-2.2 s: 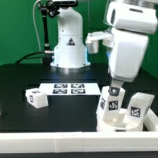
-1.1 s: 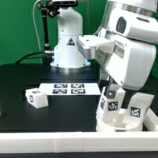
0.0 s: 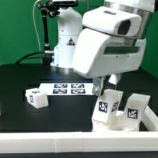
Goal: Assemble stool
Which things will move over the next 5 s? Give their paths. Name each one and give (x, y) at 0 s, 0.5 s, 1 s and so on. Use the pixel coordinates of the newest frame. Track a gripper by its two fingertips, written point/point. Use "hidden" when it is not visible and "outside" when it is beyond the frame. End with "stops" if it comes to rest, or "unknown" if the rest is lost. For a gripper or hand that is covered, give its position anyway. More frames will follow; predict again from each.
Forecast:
white stool leg: (107, 107) (106, 107) (109, 107) (111, 106) (112, 106) (112, 106) (112, 105) (111, 105) (108, 106) stops
white stool leg: (136, 111) (133, 112) (137, 113) (140, 114) (143, 114) stops
round white stool seat: (116, 125) (113, 125) (119, 125) (123, 125) (126, 125) stops
gripper: (99, 94)/(108, 92) (98, 92)/(113, 93) (103, 91)/(119, 95) (108, 90)/(124, 95) (110, 91)/(123, 96) (114, 91)/(123, 96) (119, 90)/(121, 96) (121, 90)/(120, 96) (121, 78)/(127, 86) (114, 81)/(136, 88) (110, 81)/(141, 86)

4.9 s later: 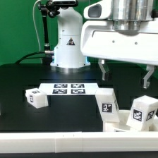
white stool leg: (108, 106) (108, 106) (108, 106) (108, 106) (108, 106) (108, 106) (107, 107) (107, 107) (109, 107) (111, 107) (113, 107)
round white stool seat: (127, 124) (127, 124) (127, 124) (127, 124) (127, 124) (126, 124) (125, 125) (124, 125) (122, 125) (124, 125) (126, 125)
gripper: (110, 81)/(140, 86) (107, 82)/(140, 84) (106, 85)/(134, 83) (105, 87)/(127, 83) (111, 93)/(119, 87) (104, 99)/(111, 92) (104, 98)/(108, 94) (102, 97)/(110, 94) (103, 96)/(116, 95) (106, 94)/(122, 97) (108, 94)/(124, 97)

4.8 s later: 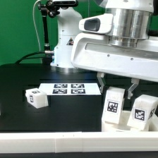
white stool leg: (113, 107) (114, 108) (115, 108) (116, 109) stops
gripper: (107, 94)/(124, 97) (109, 96)/(122, 99) (112, 95)/(123, 99) (115, 95)/(122, 100) (119, 96)/(117, 100) (122, 94)/(116, 101) (126, 87)/(129, 94) (117, 88)/(138, 93) (111, 91)/(143, 93) (109, 94)/(143, 93) (108, 95)/(137, 92)

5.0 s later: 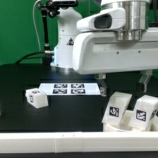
white stool leg: (117, 110) (117, 110) (115, 110) (115, 111) (114, 112) (114, 112) (113, 112) (112, 111) (111, 111) stops
white stool leg: (144, 113) (144, 113) (144, 113) (144, 112) (144, 112) (146, 111) (148, 111) (147, 111) (147, 112) stops
gripper: (108, 95)/(137, 92) (104, 98)/(126, 93) (104, 101)/(120, 98) (107, 102)/(119, 100) (105, 101)/(120, 100) (105, 101)/(122, 101) (108, 99)/(124, 102) (109, 99)/(120, 102) (110, 99)/(117, 102) (109, 98)/(119, 104) (80, 87)/(99, 91)

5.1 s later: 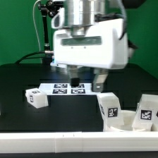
gripper: (71, 87)/(90, 91) (69, 87)/(88, 92) (55, 88)/(79, 93) (50, 89)/(77, 93) (46, 91)/(77, 93) (36, 90)/(66, 91) (30, 92)/(58, 91) (26, 96)/(52, 95) (28, 97)/(53, 96) (26, 97)/(51, 97) (26, 97)/(50, 95)

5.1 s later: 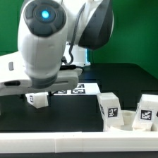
white stool leg: (37, 98) (37, 98) hidden hidden hidden hidden (39, 82) (53, 72) (54, 76) (62, 78) (68, 82)
gripper: (23, 97)/(47, 95) (24, 96)/(47, 93) (24, 98)/(48, 96) (28, 100)/(43, 99) (29, 98)/(41, 97) (32, 79)/(44, 79) (31, 81)/(44, 81) (45, 71)/(59, 72) (45, 74)/(60, 75) (58, 73)/(73, 73) (68, 75)/(83, 76)

